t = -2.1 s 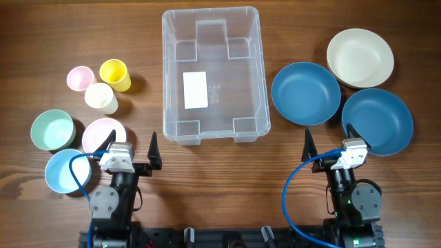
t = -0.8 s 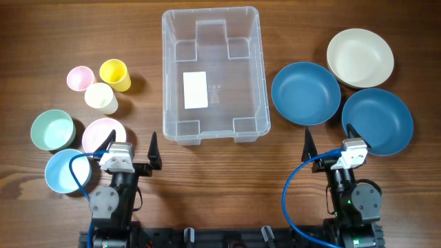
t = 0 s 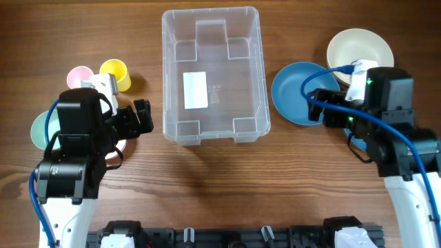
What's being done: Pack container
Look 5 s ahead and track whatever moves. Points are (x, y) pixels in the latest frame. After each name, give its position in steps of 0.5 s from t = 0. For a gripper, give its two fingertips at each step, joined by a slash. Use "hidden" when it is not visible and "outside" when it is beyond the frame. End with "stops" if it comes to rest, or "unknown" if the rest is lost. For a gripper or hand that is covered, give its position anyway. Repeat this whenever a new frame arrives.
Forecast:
clear plastic bin: (215, 75) (215, 75) (215, 75) (215, 75) (215, 75) (215, 75) (215, 75) (215, 75) (215, 75) (215, 76) (214, 88)
cream plate: (360, 58) (360, 58) (360, 58) (359, 56) (359, 50) (264, 31) (214, 50) (216, 73) (216, 74) (216, 75) (216, 86)
robot's left gripper: (109, 110)/(147, 104) (110, 111)/(148, 103) (111, 111)/(148, 103) (111, 111)/(148, 103) (111, 111)/(148, 103) (111, 111)/(148, 103) (111, 111)/(148, 103) (111, 111)/(148, 103) (111, 111)/(148, 103) (78, 117)/(112, 98) (69, 121)/(103, 99)
robot's right gripper: (312, 95)/(350, 100) (389, 69)/(418, 87) (379, 72)/(398, 85) (378, 77)/(381, 80) (381, 74)/(381, 74) (294, 21)/(294, 21) (240, 41)/(240, 41) (233, 40)/(246, 41) (230, 92)/(235, 90) (222, 132)/(226, 131) (220, 149)/(222, 148)

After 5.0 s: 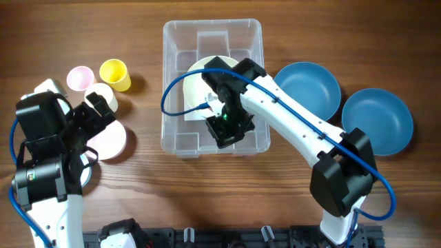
cream plate: (216, 86) (216, 88) (215, 82) (213, 75) stops
dark blue plate: (306, 93) (306, 93) (306, 93) (306, 93) (306, 93) (303, 91) (297, 89) (300, 69) (275, 43) (217, 61) (211, 76)
robot's right gripper: (220, 148)/(221, 147) (222, 122)/(223, 122) (221, 119)/(222, 119) (223, 112)/(224, 112) (325, 81)/(350, 100) (305, 114)/(320, 132) (300, 120)/(302, 122) (300, 117)/(301, 118) (326, 39)/(326, 40) (246, 64)/(247, 64) (248, 57)/(263, 57)

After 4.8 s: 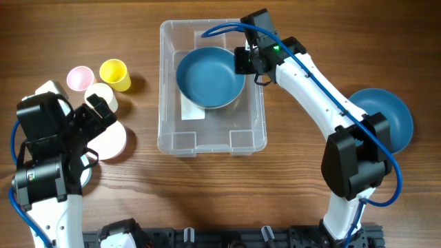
dark blue plate: (378, 121) (378, 121) (374, 131) (372, 121) (276, 67) (204, 48) (210, 73) stops
robot's left gripper: (71, 123)/(103, 101) (71, 124)/(103, 102) (71, 125)/(104, 103) (71, 125)/(104, 103) (71, 125)/(104, 103) (71, 125)/(104, 103) (71, 125)/(104, 103) (73, 127)/(105, 105) (111, 66)/(139, 53) (122, 79)/(142, 71) (129, 73)/(129, 73)
robot's right gripper: (240, 62)/(248, 61) (374, 63)/(395, 83) (336, 116)/(352, 127) (345, 115)/(346, 116) (247, 59)/(248, 58) (202, 93)/(202, 92) (208, 99)/(208, 84) (332, 29)/(373, 35) (332, 59)/(366, 72) stops

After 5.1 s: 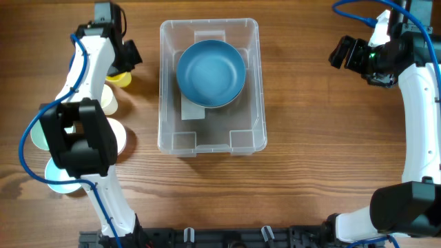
yellow cup: (117, 72) hidden hidden (232, 106) (235, 119) (240, 129) stops
cream cup: (101, 99) (101, 99) (101, 99) (101, 99) (101, 99) (101, 99) (101, 99) (102, 99) (109, 92) (147, 71) (212, 114)
robot's left gripper: (128, 67)/(129, 67) (205, 57)/(206, 57) (214, 62)/(214, 62) (246, 92)/(246, 92) (250, 129)/(250, 129) (250, 132)/(250, 132) (222, 102)/(247, 107) (99, 87)/(122, 75) (117, 94)/(117, 94) (186, 66)/(186, 66) (256, 122)/(256, 122)
robot's right gripper: (331, 58)/(365, 72) (331, 59)/(365, 72) (336, 77)/(371, 92) (340, 82)/(378, 97) (343, 78)/(380, 94) (379, 78)/(413, 101) stops

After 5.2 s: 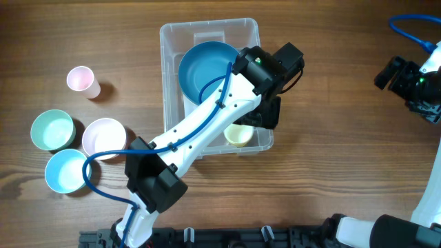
pink cup: (83, 82) (85, 83) (86, 84) (87, 85) (125, 61) hidden (237, 125) (238, 127) stops
robot's left gripper: (246, 123)/(265, 126) (99, 74)/(123, 61) (79, 77)/(97, 65) (100, 82)/(100, 82) (146, 54)/(146, 54) (249, 116)/(249, 116) (248, 130)/(248, 130) (241, 125)/(260, 128) (104, 83)/(124, 71) (86, 88)/(105, 75) (86, 88)/(105, 75)
robot's right gripper: (377, 79)/(412, 102) (377, 79)/(412, 101) (378, 78)/(413, 100) (378, 78)/(413, 100) (378, 78)/(413, 101) (376, 79)/(411, 101) (376, 80)/(411, 102) (376, 80)/(411, 102) (338, 89)/(358, 96) (277, 122)/(290, 122) (267, 122)/(282, 122)

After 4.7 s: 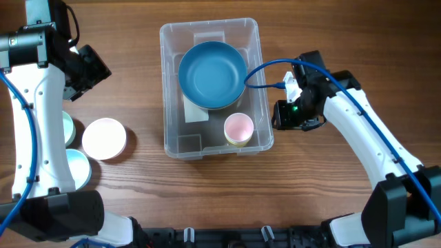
pale pink bowl: (105, 138) (105, 138) (105, 138) (105, 138) (107, 146) (107, 105) (172, 115) (191, 126) (193, 130) stops
mint green bowl: (53, 130) (53, 130) hidden (53, 130) (53, 130) (53, 130) (53, 130) (53, 130) (53, 130) (55, 130) (64, 132)
light blue bowl: (68, 171) (68, 171) (68, 171) (68, 171) (68, 171) (68, 171) (67, 171) (67, 172) (67, 172) (67, 172) (73, 197)
robot's left gripper: (86, 88)/(105, 75) (85, 90)/(106, 76) (98, 133)/(119, 120) (111, 146)/(134, 128) (126, 142)/(129, 140) (114, 94)/(114, 94) (210, 113)/(210, 113) (202, 125)/(211, 125) (86, 93)/(108, 79) (63, 124)/(79, 107) (81, 123)/(81, 123)
robot's right gripper: (273, 126)/(286, 126) (272, 117)/(296, 117) (314, 80)/(350, 85) (313, 84)/(350, 89) stops

